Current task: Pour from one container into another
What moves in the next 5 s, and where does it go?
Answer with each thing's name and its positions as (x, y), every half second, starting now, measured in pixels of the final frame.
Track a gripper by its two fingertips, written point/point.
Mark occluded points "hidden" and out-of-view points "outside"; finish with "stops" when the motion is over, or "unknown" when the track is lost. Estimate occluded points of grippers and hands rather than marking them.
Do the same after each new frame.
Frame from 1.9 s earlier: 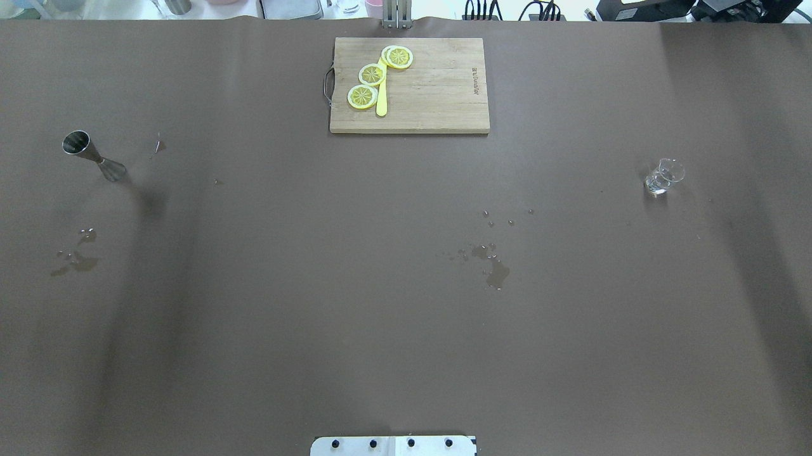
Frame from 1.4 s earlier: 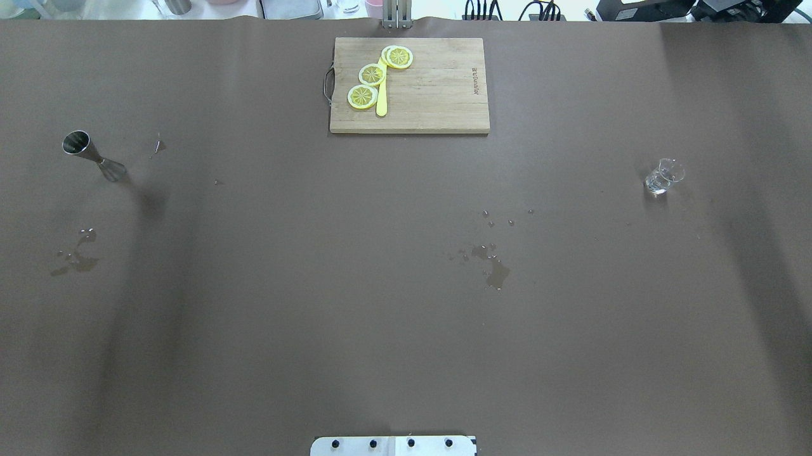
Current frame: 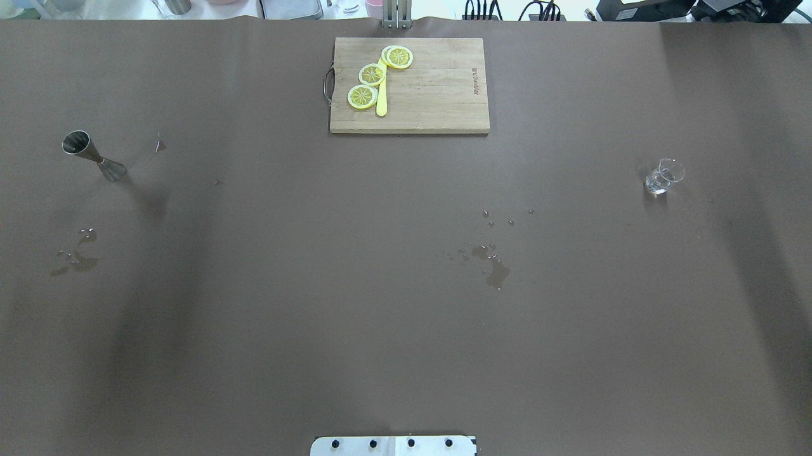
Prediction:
robot's left gripper: outside outside outside outside outside outside/(10, 53) outside/(33, 62) outside/(53, 87) (12, 137)/(66, 118) (24, 160)/(80, 146) (37, 173)/(90, 159)
robot's right gripper: outside outside outside outside outside outside outside outside (780, 201)/(809, 172) (736, 193)/(759, 160) (710, 187)/(734, 158)

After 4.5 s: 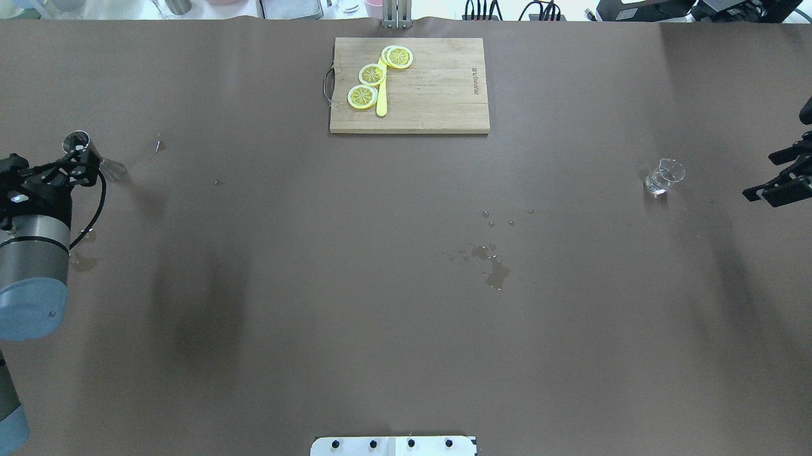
robot's left gripper: (25, 162)/(80, 148) (38, 173)/(91, 160) (57, 166)/(108, 152) (60, 157)/(109, 142) (64, 151)/(111, 134) (65, 154)/(110, 136) (68, 154)/(108, 138) (79, 149)/(104, 139) (88, 148)/(103, 143) (92, 146)/(103, 142) (95, 138)/(107, 135)
robot's right gripper: (734, 192)/(756, 159) (710, 187)/(734, 158) (699, 189)/(724, 161) (681, 193)/(706, 166) (680, 198)/(704, 171) (664, 192)/(689, 166) (650, 191)/(677, 168) (647, 190)/(676, 168) (640, 194)/(668, 172) (635, 194)/(663, 172) (633, 193)/(660, 172)

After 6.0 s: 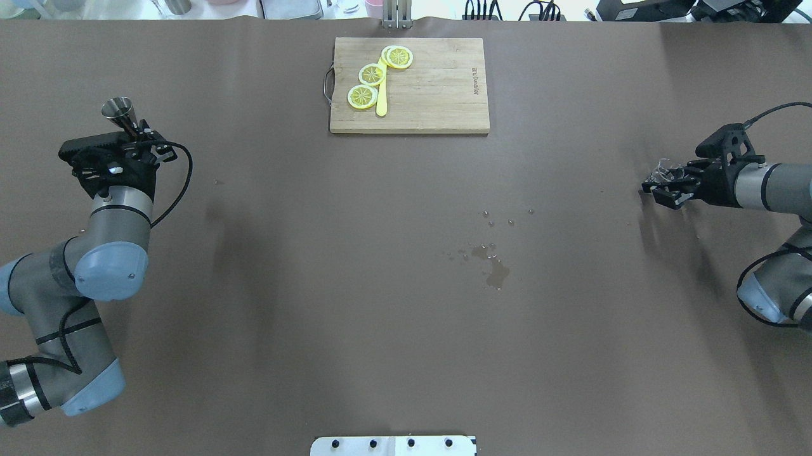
steel jigger: (131, 124) (154, 125) (194, 130) (261, 144) (319, 150) (358, 154) (379, 163) (401, 165) (416, 169) stops
small glass measuring cup: (664, 177) (661, 159) (639, 130) (604, 114) (573, 130) (540, 147) (509, 161) (490, 172) (480, 176) (470, 173) (462, 173)
robot's left gripper: (132, 124)/(144, 122) (151, 127)/(163, 128) (192, 131)/(204, 135) (264, 149)/(272, 157) (322, 156)/(328, 165) (361, 160)/(365, 170) (377, 171)/(380, 181) (399, 174)/(402, 184) (414, 177)/(417, 188) stops
robot's right gripper: (638, 187)/(653, 175) (639, 177)/(654, 165) (619, 147)/(632, 133) (582, 129)/(595, 112) (554, 142)/(567, 121) (528, 175)/(539, 152) (498, 189)/(508, 164) (481, 200)/(490, 175) (472, 202)/(482, 177) (464, 201)/(474, 177) (457, 202)/(466, 177)

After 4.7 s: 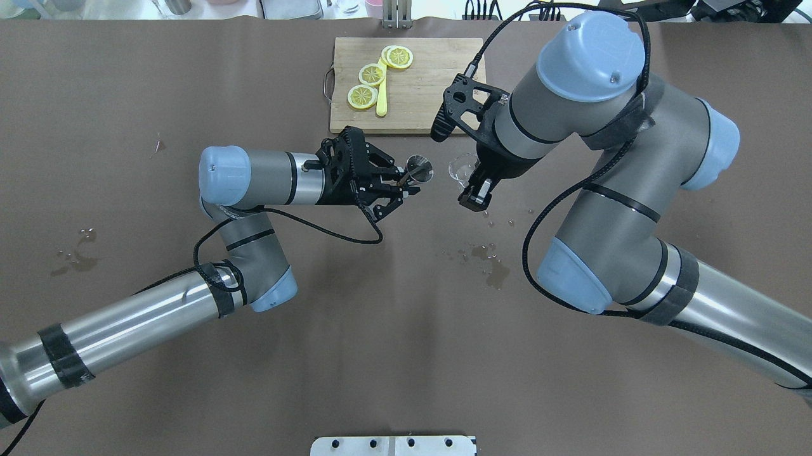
small glass measuring cup: (467, 172) (459, 174) (451, 175) (443, 176) (438, 175) hidden hidden hidden hidden hidden hidden
robot's right gripper: (461, 202)/(472, 177) (454, 202)/(463, 177) (446, 201)/(455, 177) (438, 199)/(447, 175) (437, 200)/(445, 177) (442, 200)/(450, 177) (443, 191)/(451, 168) (438, 188)/(445, 165) (444, 191)/(450, 169) (445, 196)/(451, 174) (445, 201)/(450, 179)

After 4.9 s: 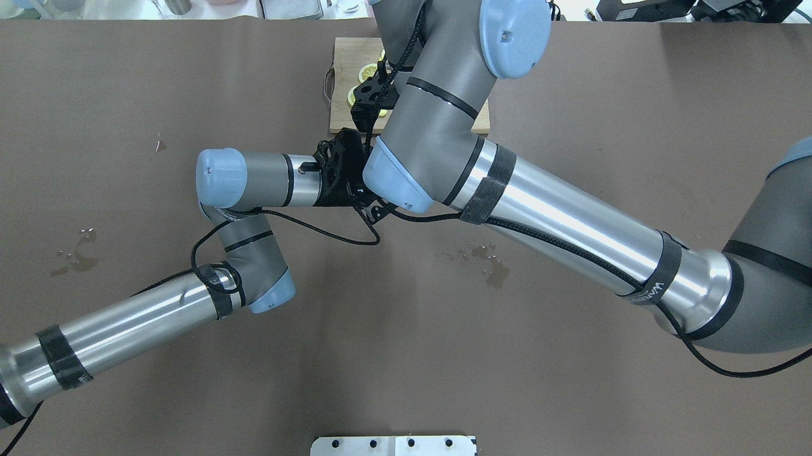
steel jigger: hidden hidden hidden hidden hidden (422, 176) (424, 176) (423, 165) (401, 151) (353, 138) (281, 130)
small glass measuring cup: hidden hidden hidden hidden hidden hidden (537, 160) (608, 155) (659, 155) (714, 165) (753, 181)
robot's left gripper: (415, 182)/(417, 192) (416, 182)/(418, 192) (416, 183)/(419, 194) (417, 184)/(419, 195) (419, 187)/(420, 198) (419, 187)/(421, 198) (424, 185)/(426, 196) (426, 167)/(429, 179) (398, 147)/(402, 159) (369, 134)/(375, 145) (296, 127)/(304, 137)
robot's right gripper: (445, 201)/(450, 179) (445, 201)/(450, 180) (446, 201)/(450, 180) (445, 200)/(449, 178) (447, 200)/(451, 177) (471, 207)/(473, 183) (529, 193)/(531, 167) (607, 180)/(609, 153) (659, 180)/(663, 154) (706, 184)/(710, 159) (730, 197)/(737, 174)

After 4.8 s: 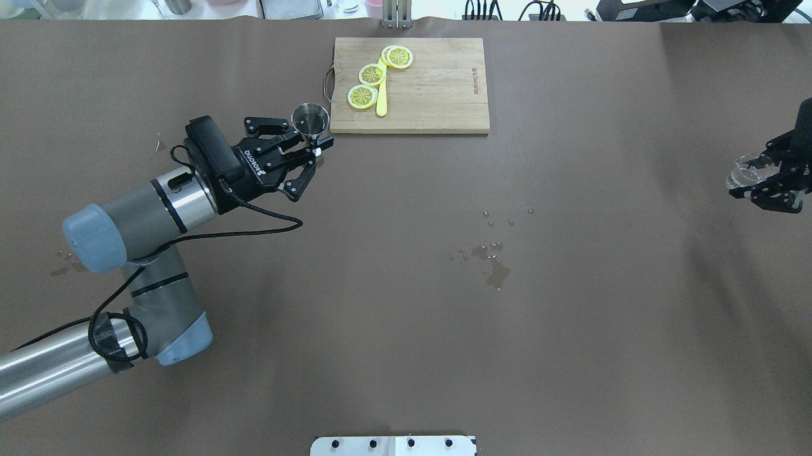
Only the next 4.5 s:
steel jigger: (313, 130) (234, 126) (175, 106) (155, 98) (138, 100) (129, 108) (124, 115) (130, 117) (126, 129) (119, 155)
small glass measuring cup: (747, 174) (763, 189) (779, 191) (779, 195) (766, 200) (759, 208) (753, 215) (751, 219) stops
robot's left gripper: (326, 129)/(333, 140) (244, 120)/(254, 130) (186, 98)/(198, 105) (159, 89)/(172, 93) (142, 93)/(156, 96) (127, 102)/(140, 103) (127, 108)/(139, 107) (133, 112)/(144, 110) (126, 128)/(137, 126) (119, 150)/(129, 147)
robot's right gripper: (724, 191)/(730, 168) (738, 204)/(746, 183) (751, 204)/(764, 185) (754, 204)/(768, 187) (741, 210)/(753, 193) (731, 218)/(742, 201) (729, 225)/(739, 208) (728, 229)/(738, 212) stops

